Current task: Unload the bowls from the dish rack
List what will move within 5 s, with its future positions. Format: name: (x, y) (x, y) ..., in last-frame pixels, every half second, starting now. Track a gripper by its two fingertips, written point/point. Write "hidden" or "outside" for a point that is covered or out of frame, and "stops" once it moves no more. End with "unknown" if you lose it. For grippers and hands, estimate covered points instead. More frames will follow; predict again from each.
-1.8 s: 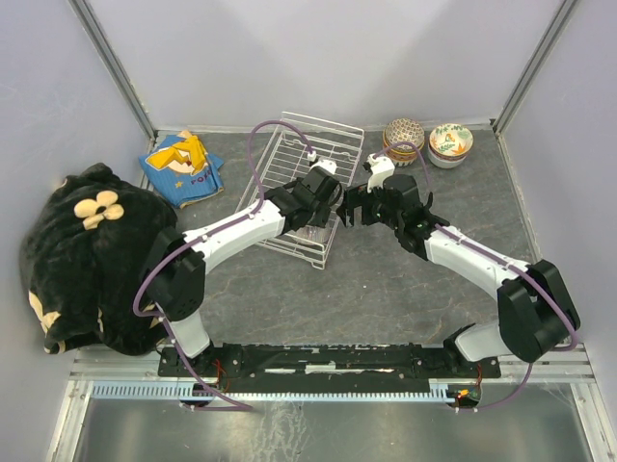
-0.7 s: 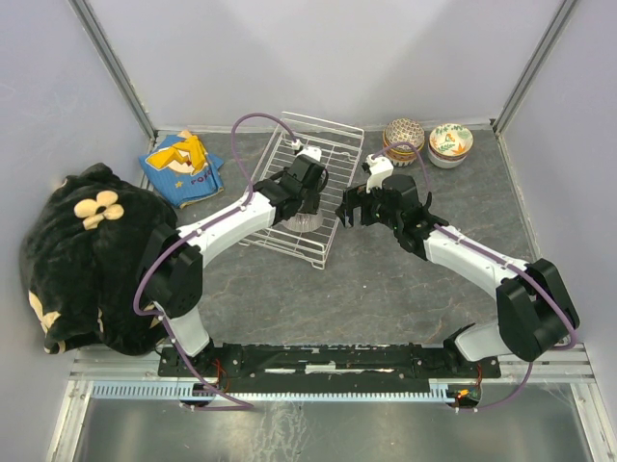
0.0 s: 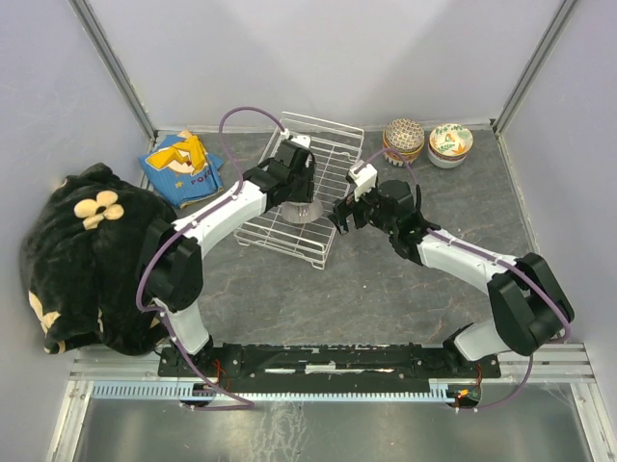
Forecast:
purple striped bowl: (302, 210) (300, 206) (299, 204) (297, 199) (298, 196) (299, 196) (299, 195) stops
robot's left gripper: (292, 192)/(309, 193) (286, 186)/(303, 186) (288, 188)/(304, 188) (286, 184)/(301, 184) (287, 182)/(302, 181) (288, 183)/(303, 182) (287, 181)/(302, 180) stops
robot's right gripper: (328, 216)/(351, 196) (322, 218)/(339, 193) (316, 216)/(332, 189) (312, 216)/(325, 188) (307, 217)/(318, 187) (303, 215)/(313, 185) (302, 214)/(312, 184) (304, 210)/(315, 182) (303, 206)/(315, 178) stops

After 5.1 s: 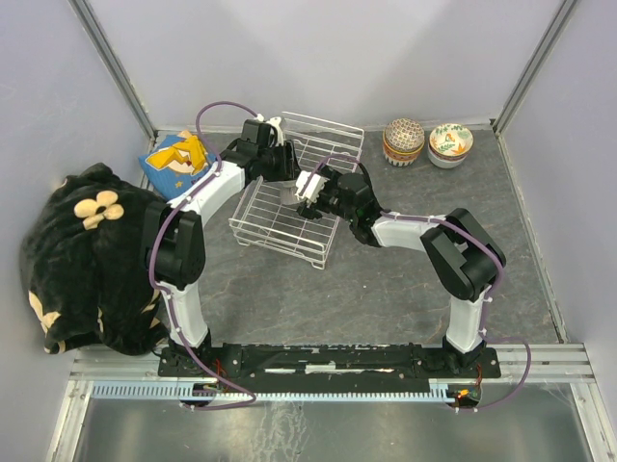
purple striped bowl: (298, 191) (298, 189) (298, 188) (298, 188) (298, 187) (298, 186) (297, 185) (296, 184) (296, 182) stops

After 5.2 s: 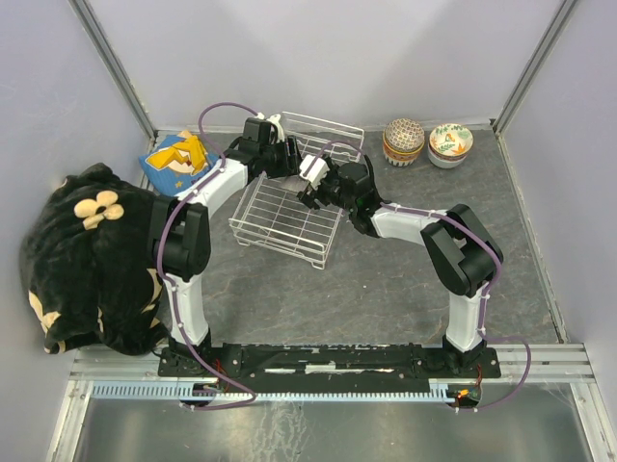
purple striped bowl: (296, 177) (297, 176) (298, 176) (299, 178) (301, 180) (302, 181) (303, 181) (305, 182) (306, 181) (310, 183) (313, 183)
robot's left gripper: (292, 173)/(308, 171) (294, 172)/(310, 169) (296, 172)/(312, 168) (298, 170)/(314, 166) stops
robot's right gripper: (300, 194)/(315, 170) (302, 194)/(316, 173) (304, 191)/(315, 176) (305, 191)/(316, 178) (308, 191)/(319, 178) (310, 184)/(321, 173) (311, 182)/(321, 173) (314, 178)/(322, 172) (316, 174)/(323, 168) (318, 171)/(326, 166) (322, 167)/(326, 165)

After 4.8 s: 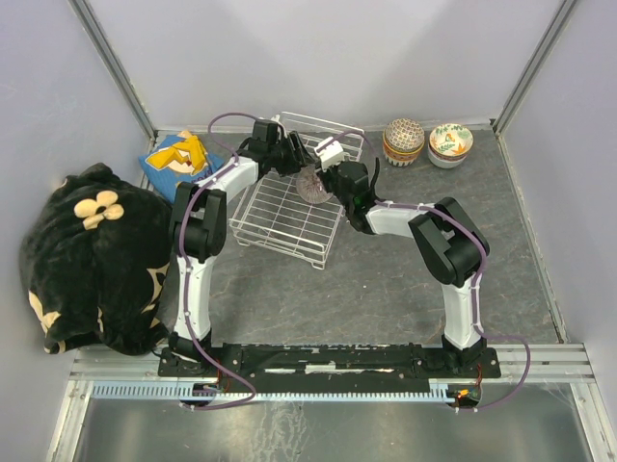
purple striped bowl: (313, 184) (311, 181) (316, 178) (327, 164) (335, 156) (374, 112) (426, 108) (453, 125) (452, 129) (450, 136) (449, 139)
robot's left gripper: (301, 170)/(315, 163) (298, 166)/(312, 159) (297, 161)/(311, 154) (286, 135)/(298, 126) (276, 156)/(288, 146) (268, 160)/(281, 150) (254, 167)/(274, 153) (250, 171)/(271, 156) (243, 173)/(264, 158) (229, 186)/(250, 169) (217, 189)/(238, 170)
robot's right gripper: (320, 167)/(327, 163) (323, 168)/(325, 167) (329, 167)/(330, 167) (345, 155)/(346, 155) (351, 151)/(352, 151) (388, 111)/(388, 111) (452, 104)/(452, 104) (474, 129)/(475, 129) (471, 133)/(471, 134) (470, 137)/(470, 137) (469, 140)/(469, 140)

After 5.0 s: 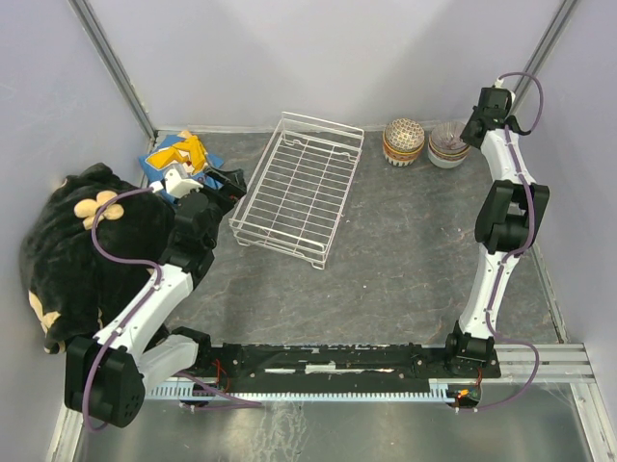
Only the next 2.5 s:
robot's right gripper: (469, 140)/(469, 140) (466, 136)/(473, 140) (463, 135)/(490, 150) (453, 165)/(480, 182) (442, 200)/(466, 218) (431, 193)/(455, 209)

